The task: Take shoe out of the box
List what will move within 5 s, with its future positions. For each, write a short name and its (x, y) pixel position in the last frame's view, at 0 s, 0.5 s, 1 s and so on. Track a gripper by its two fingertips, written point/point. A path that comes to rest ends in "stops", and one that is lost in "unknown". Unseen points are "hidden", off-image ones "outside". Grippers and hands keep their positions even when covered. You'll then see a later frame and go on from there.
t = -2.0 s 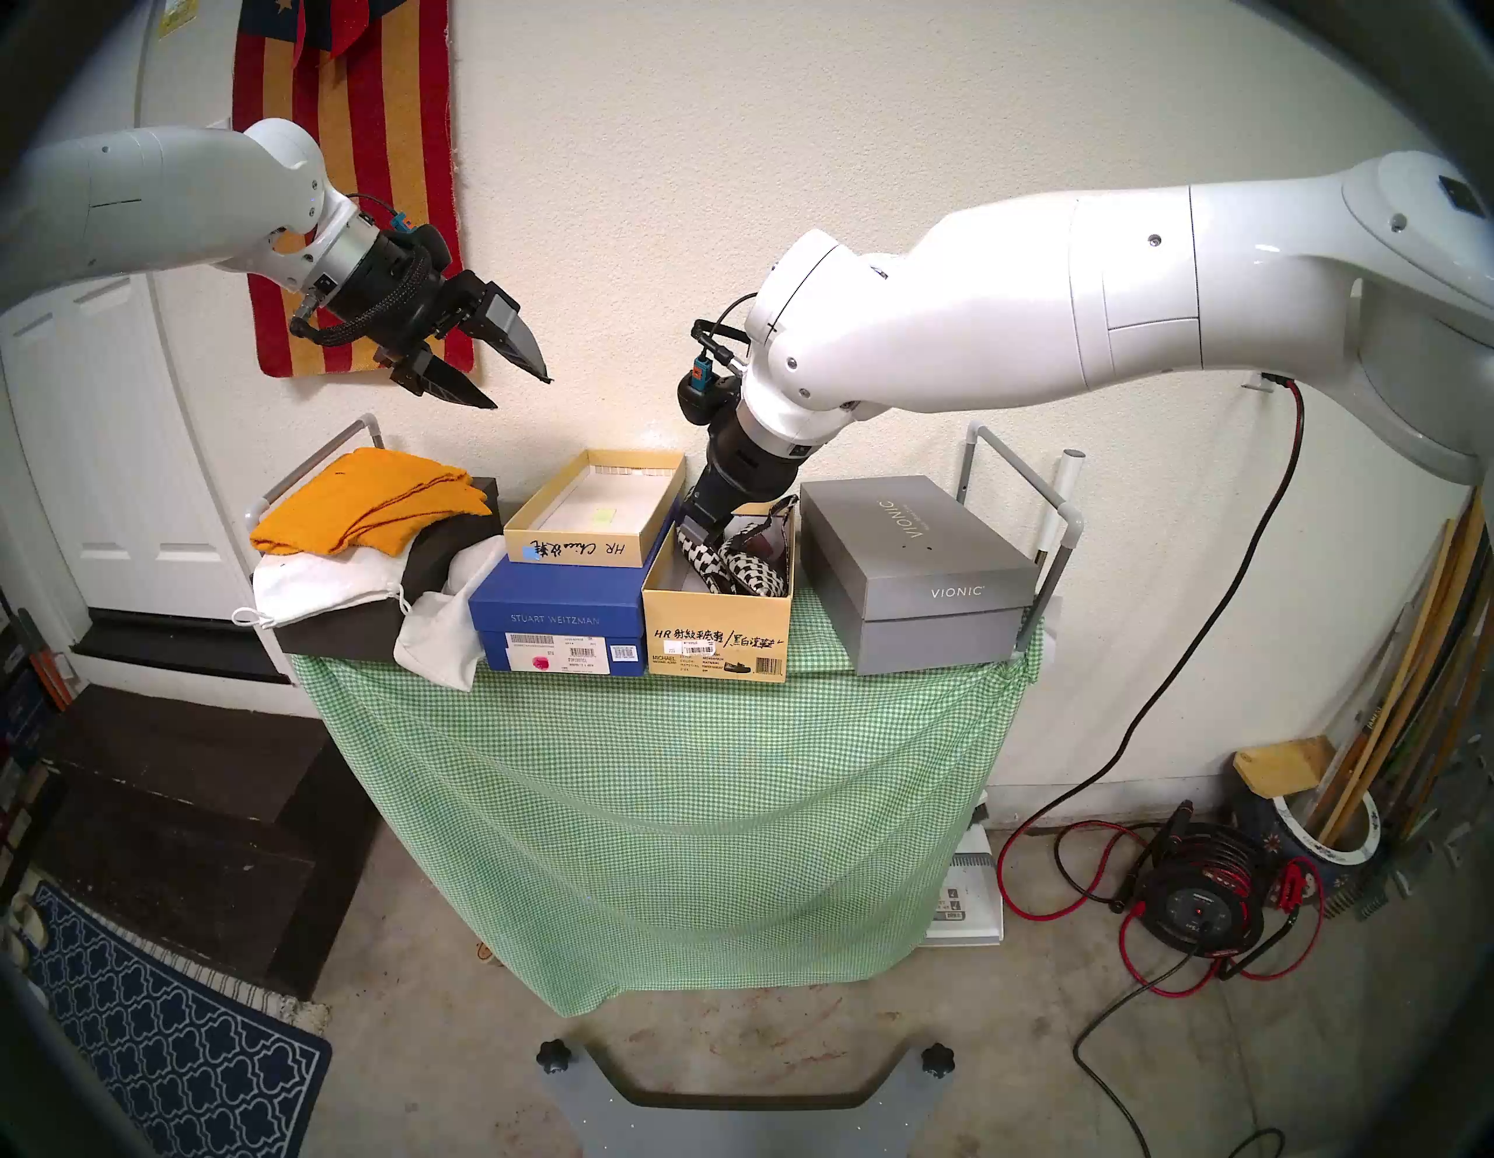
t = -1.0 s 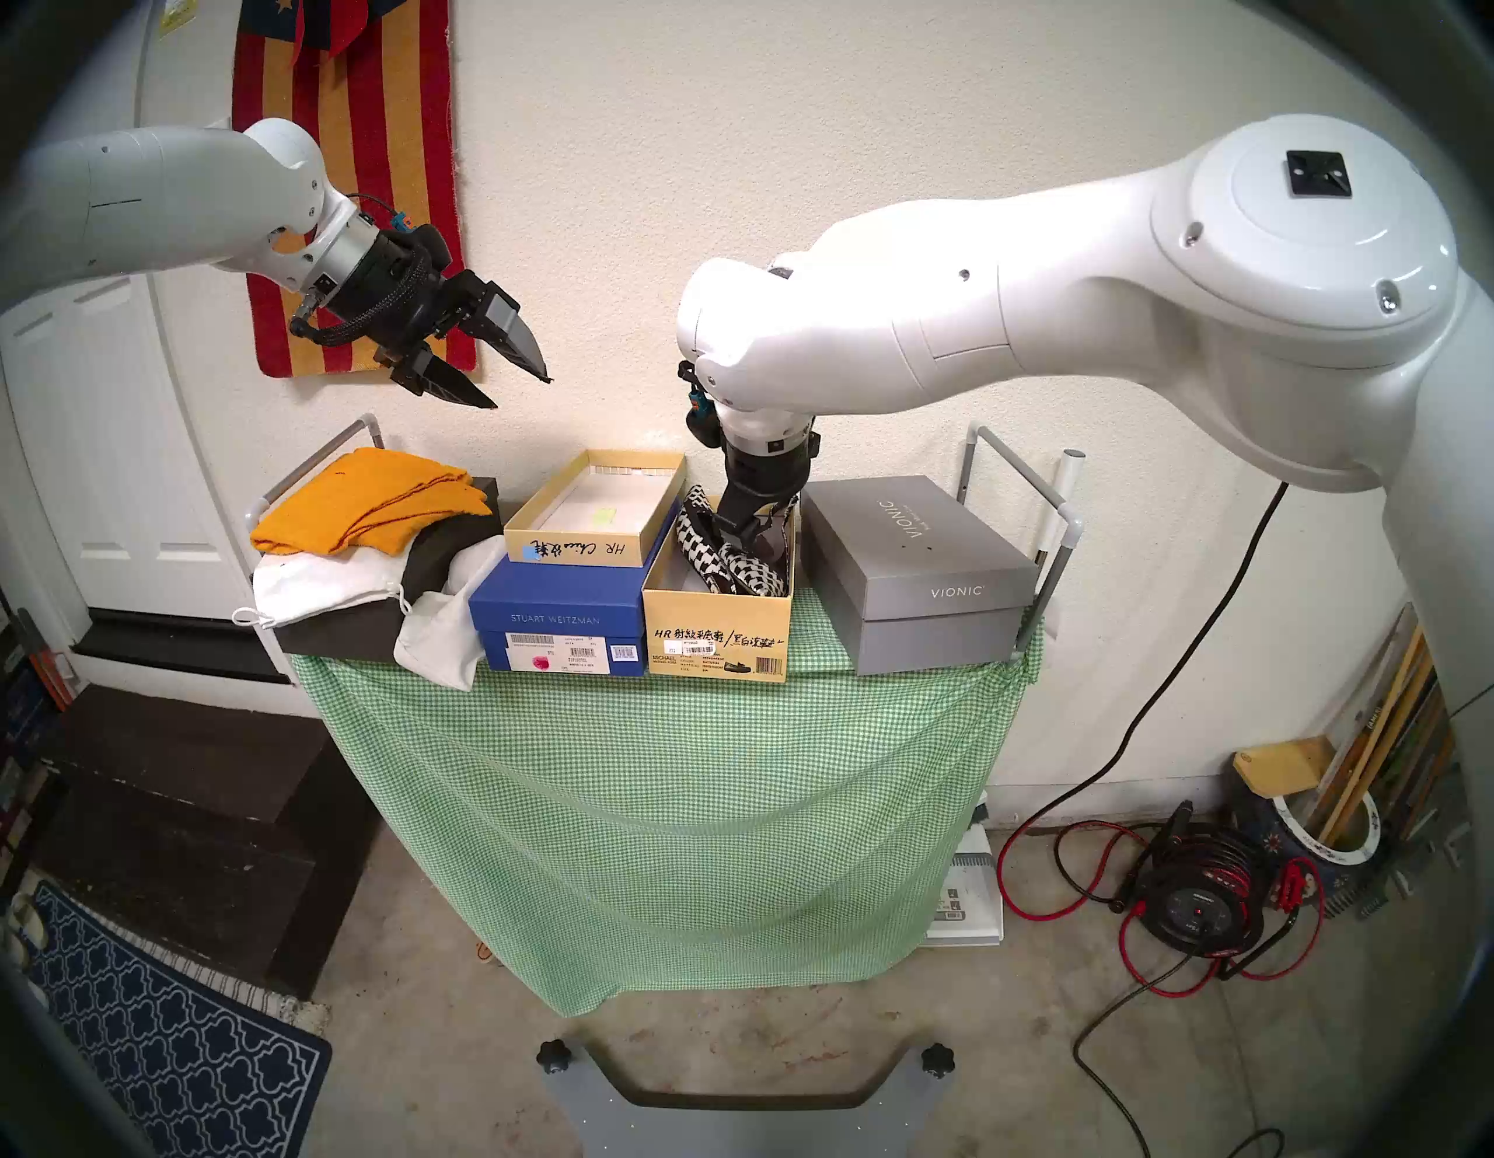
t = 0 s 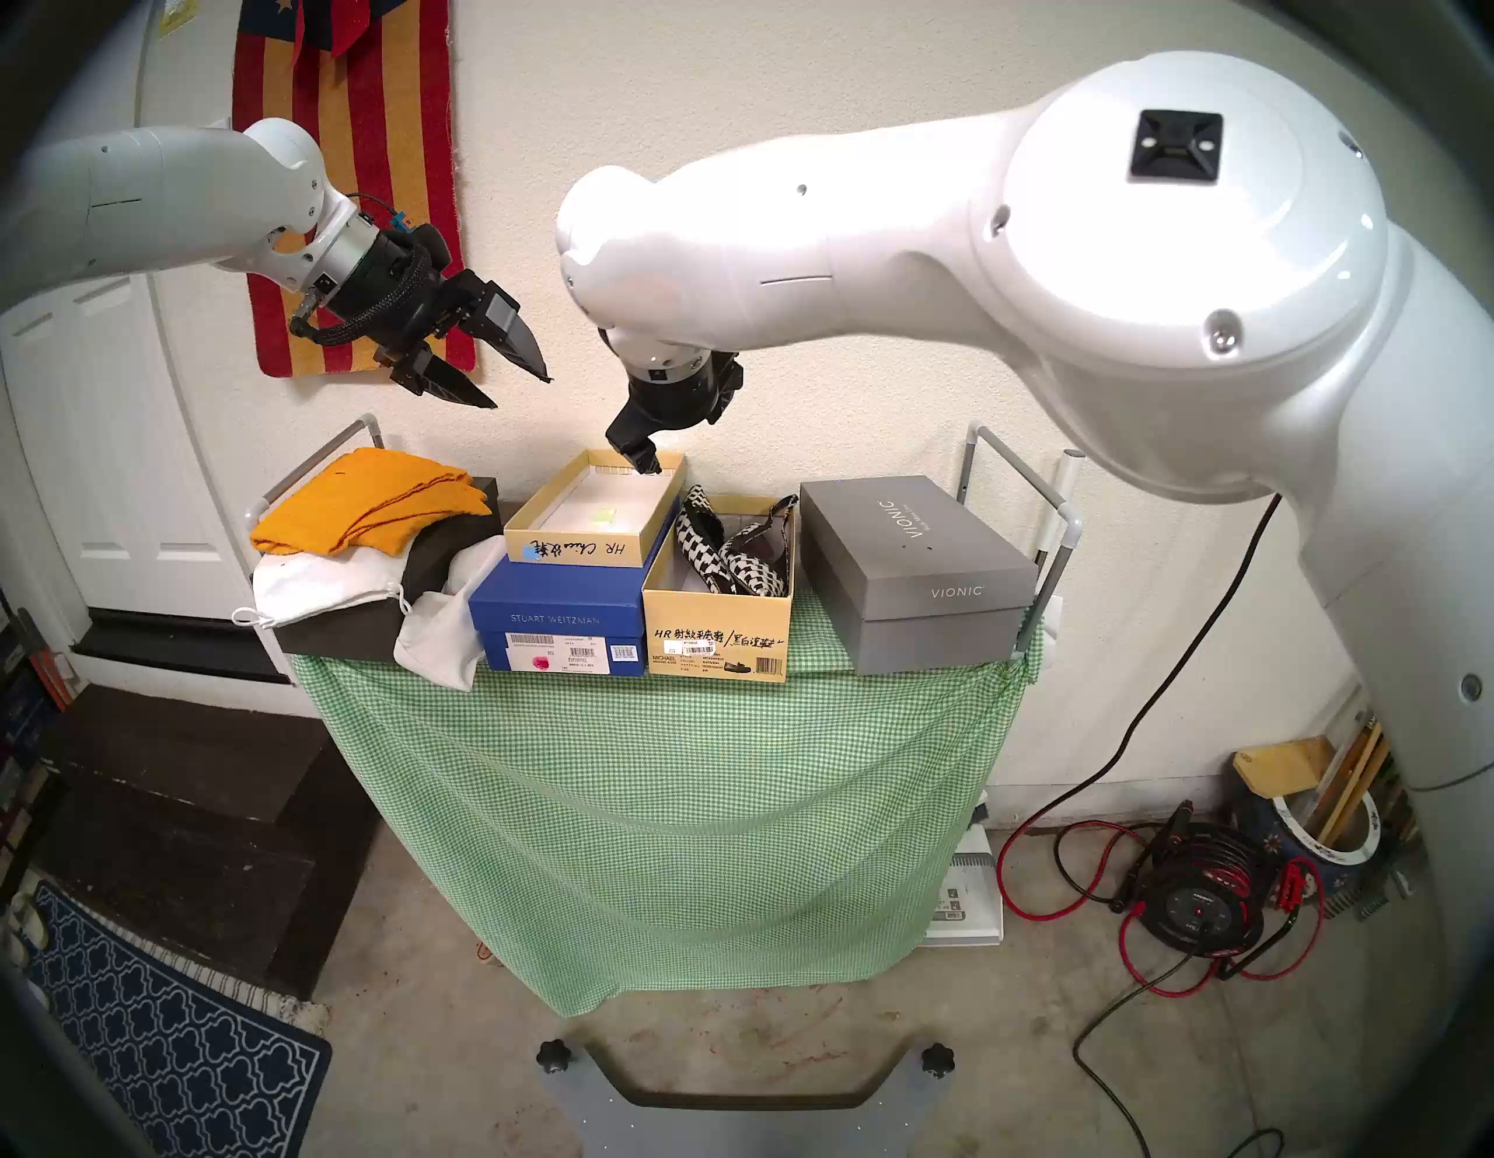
houndstooth slingback shoe: (754, 553) (754, 553) (754, 553) (754, 553) (766, 551) (768, 549) (769, 532) (770, 516) (770, 491) (772, 456) (779, 435)
houndstooth slingback shoe: (707, 551) (707, 551) (707, 551) (707, 551) (721, 551) (721, 551) (726, 548) (730, 546) stops
open tan shoebox: (721, 591) (721, 591) (721, 591) (721, 591) (738, 588) (738, 588) (745, 585) (752, 581) stops
robot's right gripper: (706, 420)/(654, 468) (706, 461)/(651, 507) (731, 497)/(674, 544) (777, 531)/(722, 586) (794, 523)/(743, 579) (781, 550)/(728, 601) (762, 573)/(753, 584) (761, 540)/(755, 548) (766, 484)/(759, 492) (769, 448)/(764, 455) (770, 411)/(766, 418)

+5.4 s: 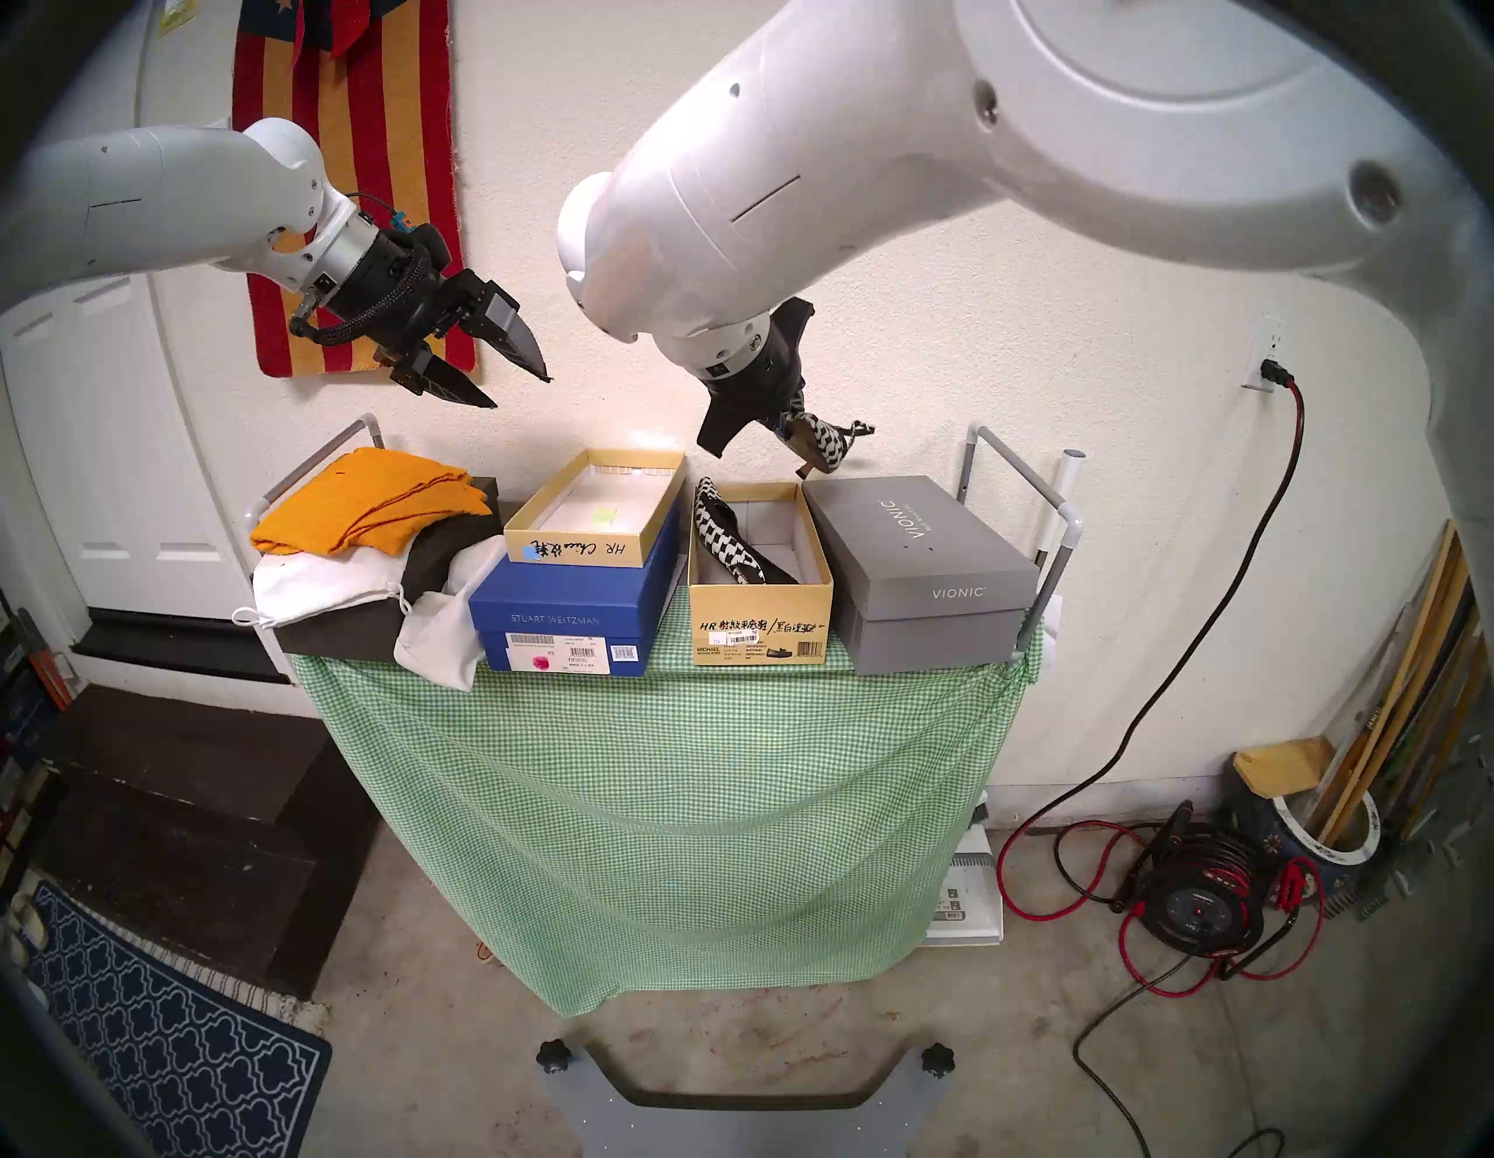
houndstooth slingback shoe: (784, 418) (801, 446) (861, 460) (945, 515) (964, 517) stops
robot's left gripper: (493, 406)/(545, 378) (493, 406)/(545, 378) (493, 406)/(545, 378) (493, 406)/(545, 378) (493, 406)/(545, 378) (493, 406)/(545, 378) (493, 406)/(545, 378) (493, 406)/(545, 378) (493, 406)/(545, 378) (521, 293)/(576, 272) (624, 309)/(684, 302)
robot's right gripper: (792, 419)/(787, 426) (815, 458)/(811, 464) (882, 470)/(878, 477) (976, 546)/(972, 552) (1014, 562)/(986, 605) (1010, 498)/(968, 566) (1040, 415)/(990, 486) (1097, 311)/(1040, 388) (1130, 311)/(1074, 387) (1130, 325)/(1073, 398) (1128, 326)/(1072, 400)

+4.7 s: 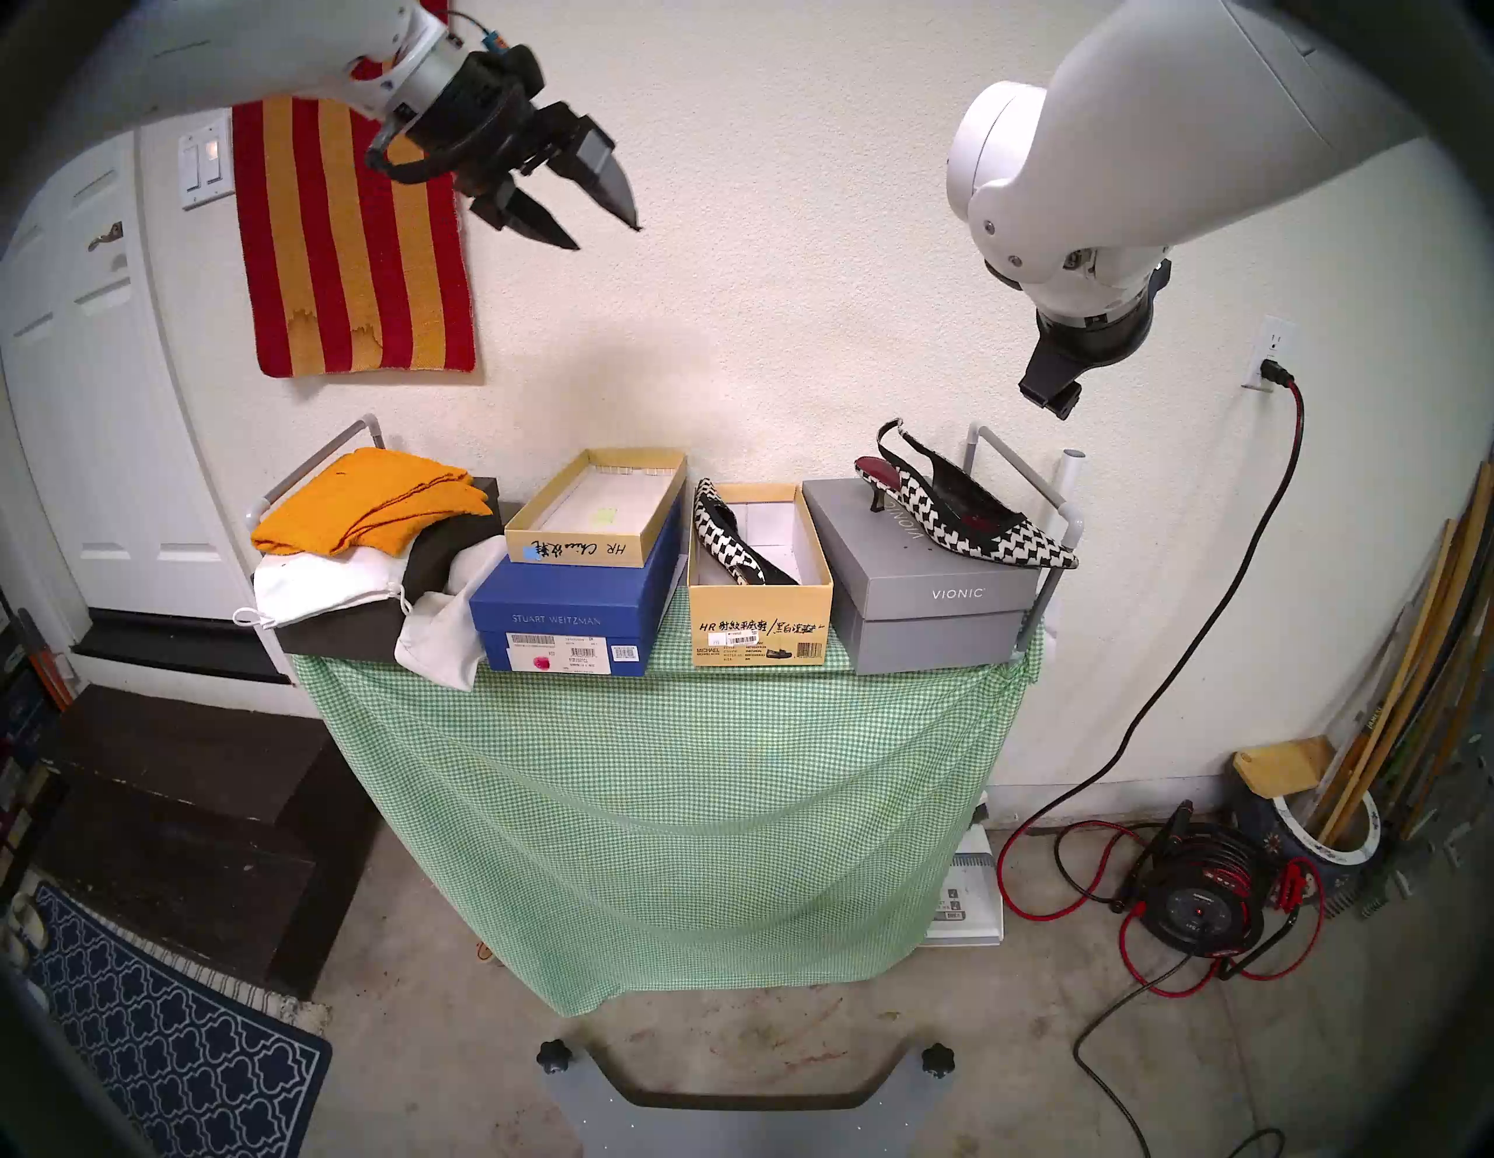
robot's left gripper: (578, 245)/(636, 223) (617, 388)/(673, 401) (654, 423)/(711, 433) (704, 450)/(761, 455) (735, 515)/(793, 521) (718, 527)/(776, 538) (723, 553)/(781, 566) (709, 557)/(766, 570) (718, 562)/(775, 575) (695, 564)/(750, 579) (706, 567)/(744, 578)

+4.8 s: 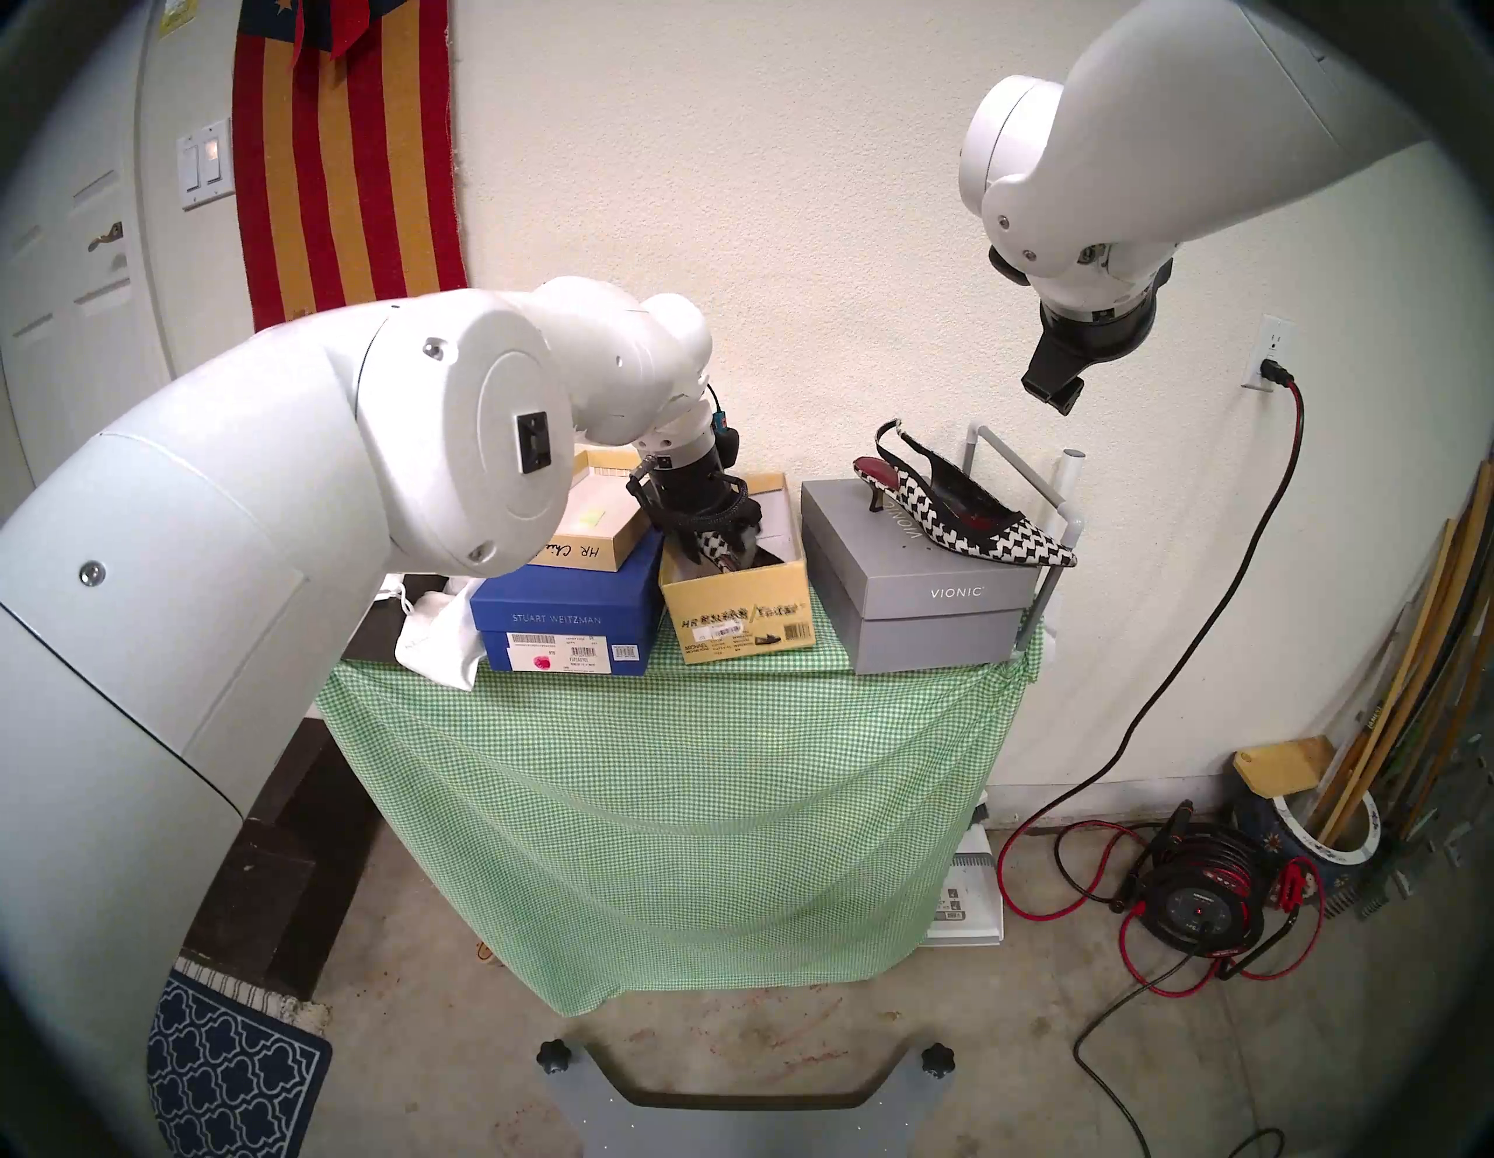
houndstooth slingback shoe: (719, 535) (749, 528) (757, 496) (764, 464) (735, 398) (673, 361) (608, 382) (601, 401) (592, 424) (582, 457) (583, 468)
robot's left gripper: (696, 564)/(750, 579) (720, 570)/(728, 572) (738, 516)/(745, 517) (744, 446)/(750, 447) (717, 359)/(722, 360) (648, 323)/(653, 324) (566, 348)/(571, 348) (543, 394)/(548, 394) (569, 386)/(574, 386) (552, 428)/(557, 428) (551, 459)/(556, 459)

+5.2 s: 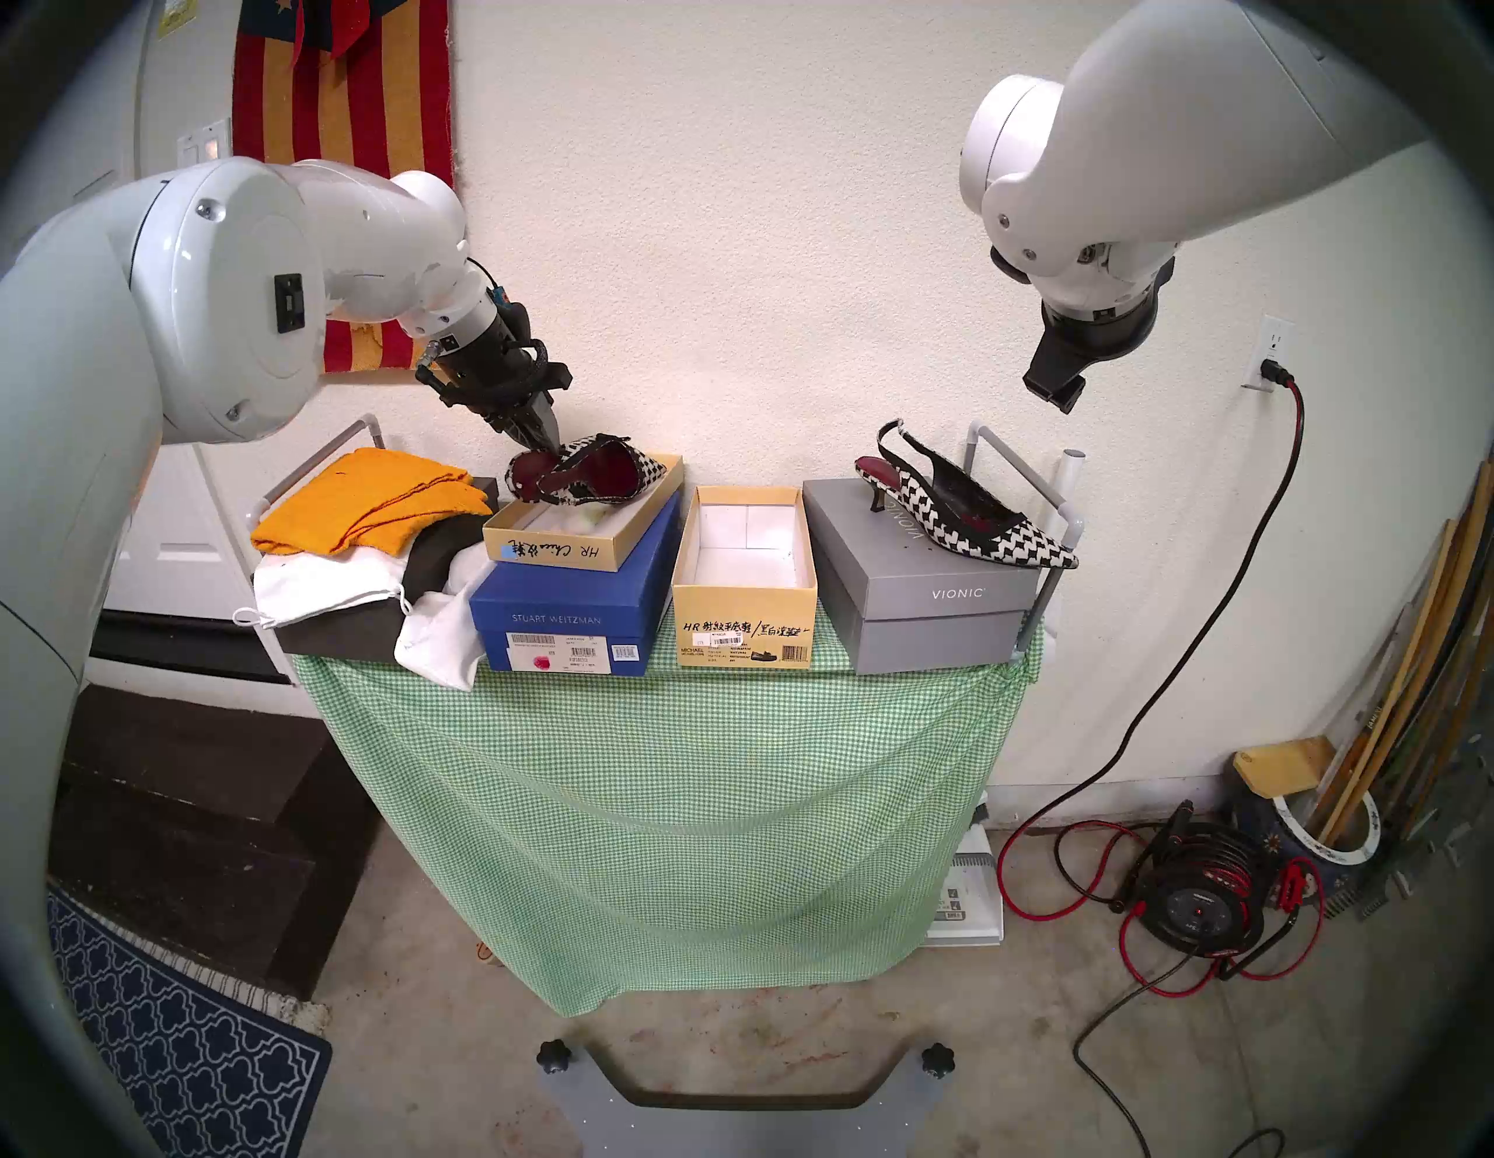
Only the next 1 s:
robot's left gripper: (551, 458)/(556, 457) (551, 426)/(563, 425) (542, 393)/(601, 382)

